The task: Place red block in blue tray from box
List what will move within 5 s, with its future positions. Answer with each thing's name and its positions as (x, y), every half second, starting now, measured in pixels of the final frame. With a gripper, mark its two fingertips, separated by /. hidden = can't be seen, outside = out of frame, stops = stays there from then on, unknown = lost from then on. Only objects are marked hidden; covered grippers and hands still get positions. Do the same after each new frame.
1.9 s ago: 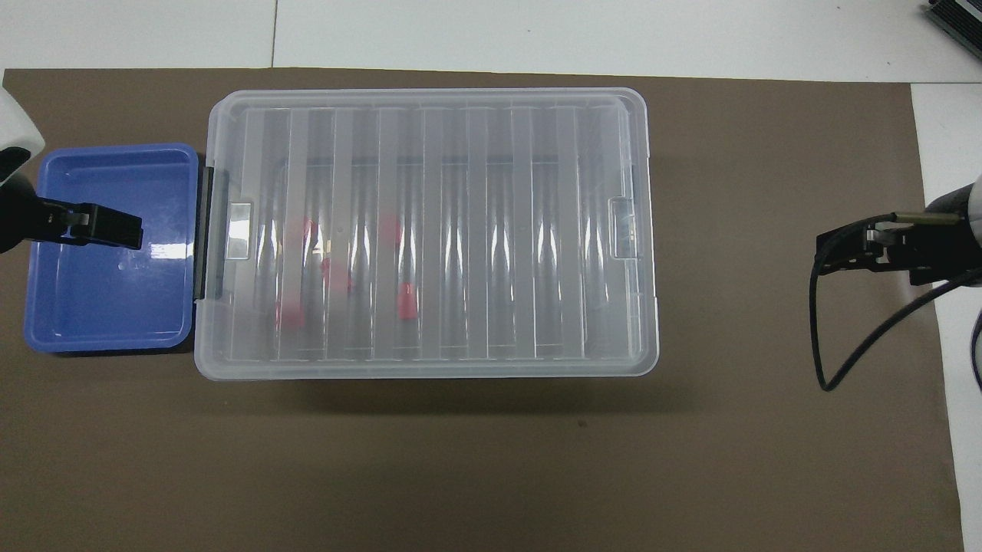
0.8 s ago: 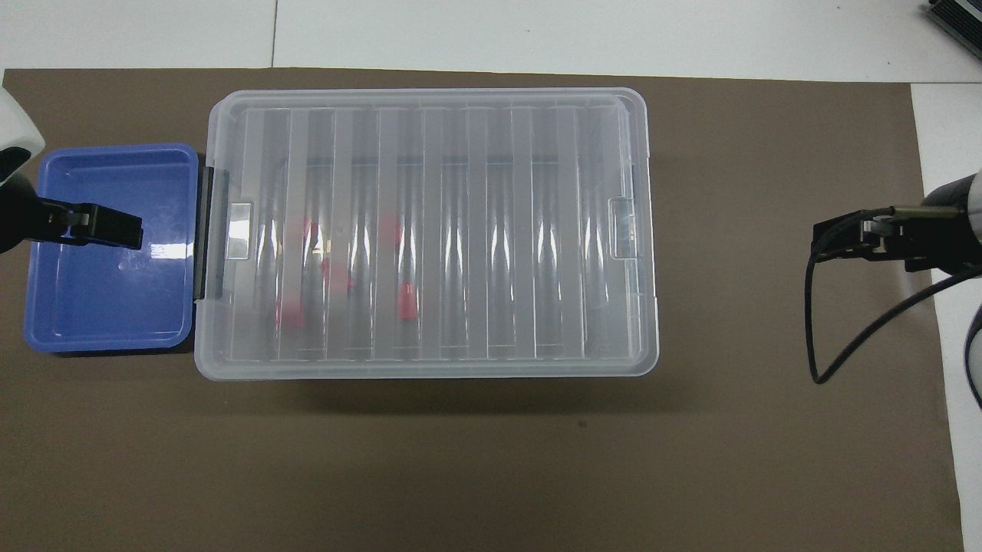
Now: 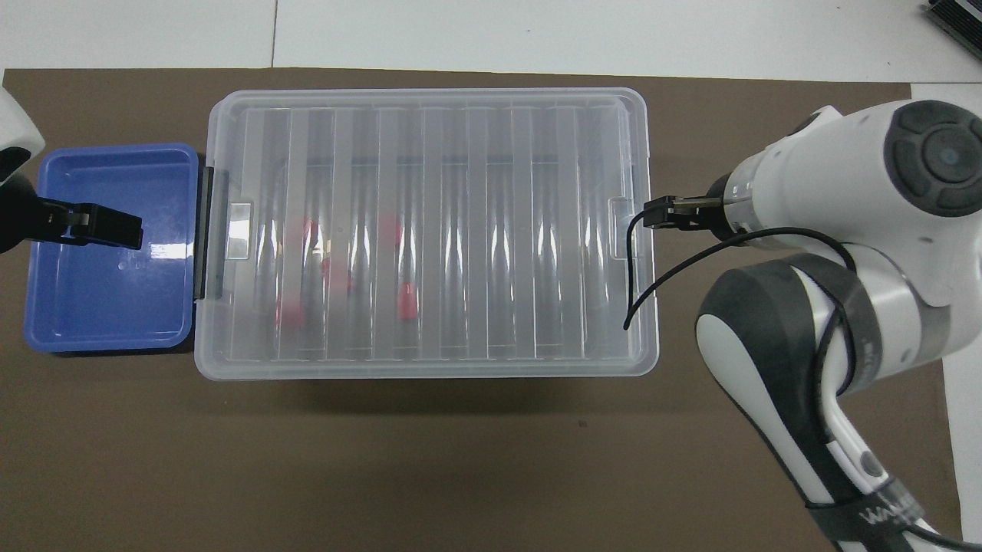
clear plastic box lid: (428, 232) (428, 232) (430, 232) (483, 230) (542, 230) (577, 231) stops
robot's left gripper: (131, 236)/(39, 230) (131, 236)/(39, 230) (131, 236)/(39, 230) (134, 236)/(43, 231) (221, 219)/(141, 254) (317, 220)/(261, 255) (333, 248)/(284, 280) (353, 267)/(306, 297) (364, 272)/(320, 299) (355, 268)/(321, 286) (343, 275)/(324, 284)
robot's right gripper: (723, 222)/(658, 220) (696, 239)/(636, 239) (704, 250)/(643, 251) (751, 240)/(692, 251) (800, 233)/(745, 254) (830, 230)/(779, 259) (835, 232)/(785, 263) (844, 228)/(793, 262) (863, 229)/(801, 260) (890, 232)/(810, 235) (880, 249)/(795, 241)

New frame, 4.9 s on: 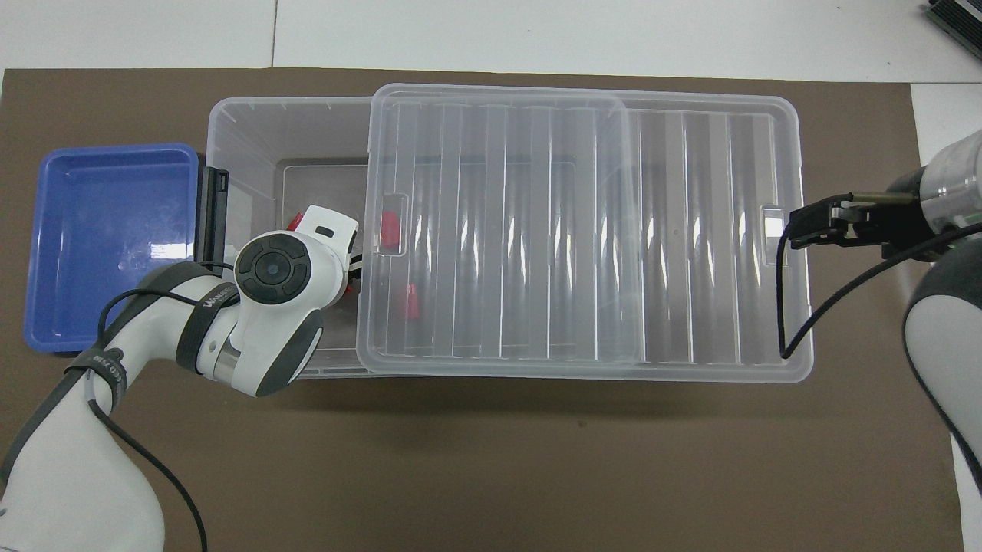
clear plastic box lid: (585, 230) (585, 230) (585, 230) (585, 230) (585, 230) (585, 230) (585, 230) (585, 230) (585, 230) (569, 230) (541, 230)
red block: (342, 276) (329, 270) (150, 245) (43, 247) (58, 250) (89, 250) (122, 247) stops
robot's left gripper: (345, 275)/(327, 283) (297, 251)/(274, 259) (148, 238)/(118, 242) (38, 240)/(8, 239) (74, 257)/(49, 255) (120, 257)/(99, 258) (131, 250)/(111, 250) (131, 249)/(111, 248) (133, 250)/(113, 249) (137, 251)/(110, 250) (114, 244)/(69, 242)
robot's right gripper: (883, 249)/(798, 240) (884, 250)/(798, 240) (884, 251)/(797, 241) (891, 251)/(804, 240) (893, 250)/(807, 239) (900, 231)/(832, 219) (859, 191)/(855, 190) (828, 166)/(828, 166) (811, 161)/(811, 161) (784, 161)/(784, 161) (760, 163)/(759, 163)

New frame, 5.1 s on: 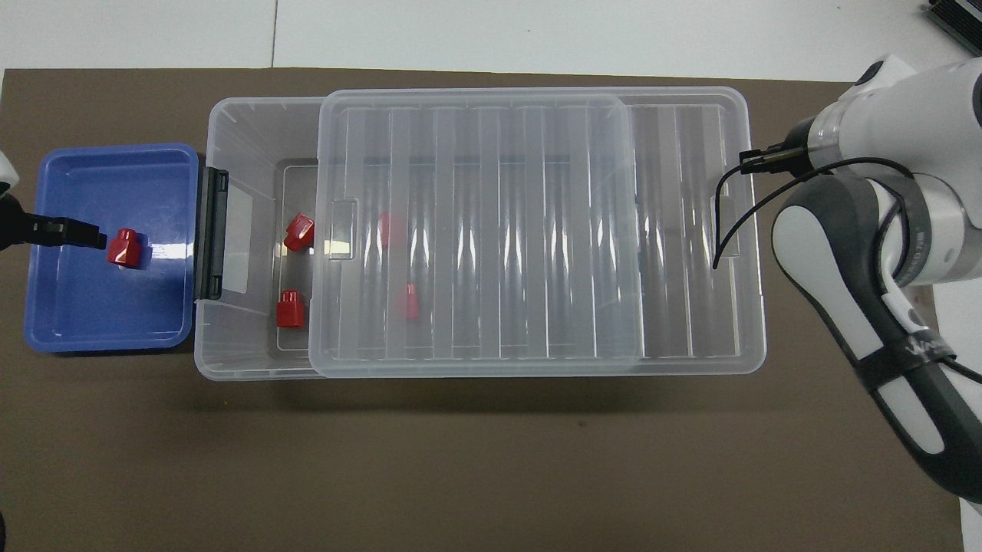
clear plastic box lid: (535, 230) (517, 231) (452, 232) (440, 232) (430, 232) stops
robot's left gripper: (97, 240)/(48, 238) (52, 242)/outside (87, 270)/outside (166, 275)/(82, 260) (147, 270)/(60, 257) (167, 249)/(81, 241) (175, 261)/(88, 253) (163, 262)/(74, 255) stops
robot's right gripper: (753, 165)/(752, 165) (707, 180)/(706, 180) (670, 188)/(669, 188) (657, 192)/(657, 192) (653, 193)/(653, 193) (661, 195)/(661, 195) (734, 220)/(724, 219) (823, 237)/(754, 230) (868, 261)/(783, 252) (871, 267)/(787, 257) (874, 267)/(790, 256)

